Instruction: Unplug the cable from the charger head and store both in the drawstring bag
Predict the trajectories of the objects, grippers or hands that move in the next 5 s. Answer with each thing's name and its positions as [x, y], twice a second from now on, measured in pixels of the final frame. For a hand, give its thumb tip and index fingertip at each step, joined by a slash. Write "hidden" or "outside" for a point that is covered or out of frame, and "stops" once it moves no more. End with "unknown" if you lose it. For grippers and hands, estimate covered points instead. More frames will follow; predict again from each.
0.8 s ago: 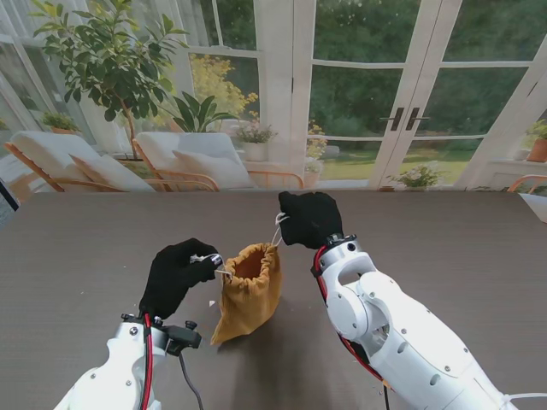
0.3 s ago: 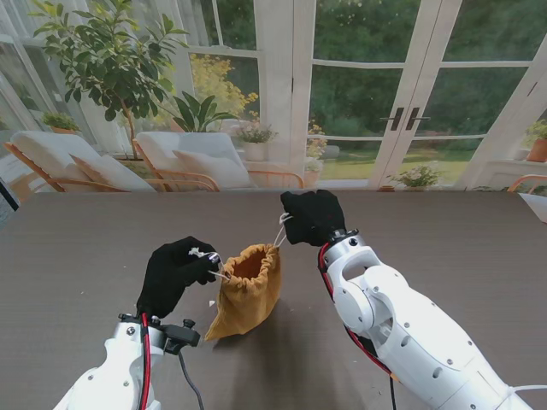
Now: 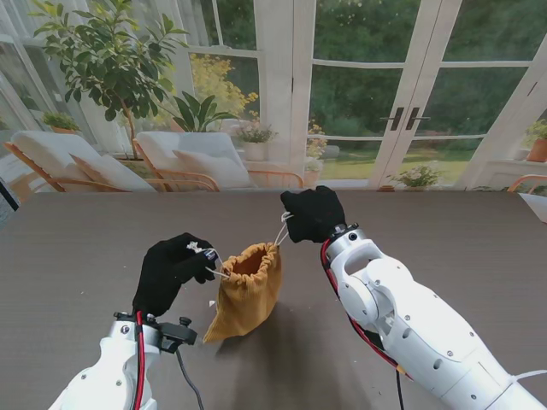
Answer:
mustard drawstring bag: [246, 291] [248, 286] [249, 279] [251, 275] [253, 274] [256, 279] [259, 289] [261, 299] stops
left hand: [214, 254]/[211, 247] [206, 256]/[203, 249] [180, 258]/[178, 251] [166, 263]/[162, 256] [160, 268]/[156, 261] [165, 268]/[162, 261] [173, 278]/[176, 269] [180, 290]/[184, 272] [184, 294]/[183, 270] [186, 292]/[186, 267] [194, 285]/[195, 256]
right hand: [290, 218]/[285, 209] [297, 220]/[291, 211] [305, 220]/[300, 210] [312, 219]/[307, 209] [316, 218]/[312, 208] [320, 218]/[315, 208] [319, 225]/[315, 215] [315, 240]/[314, 220] [314, 255]/[311, 222] [318, 257]/[308, 219] [318, 251]/[313, 217]

